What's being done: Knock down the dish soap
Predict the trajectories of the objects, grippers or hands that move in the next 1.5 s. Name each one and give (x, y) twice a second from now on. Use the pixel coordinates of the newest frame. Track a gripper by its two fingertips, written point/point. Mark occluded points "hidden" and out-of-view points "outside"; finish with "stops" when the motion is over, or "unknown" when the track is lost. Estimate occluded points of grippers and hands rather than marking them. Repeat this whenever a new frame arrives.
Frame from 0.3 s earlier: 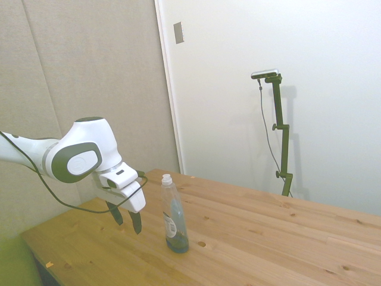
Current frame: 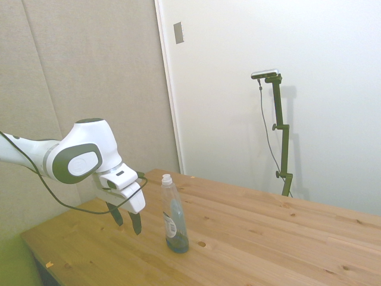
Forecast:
gripper: (137, 229)/(122, 221) (145, 219)/(130, 211) (158, 220)/(150, 215) (171, 211)/(170, 210)

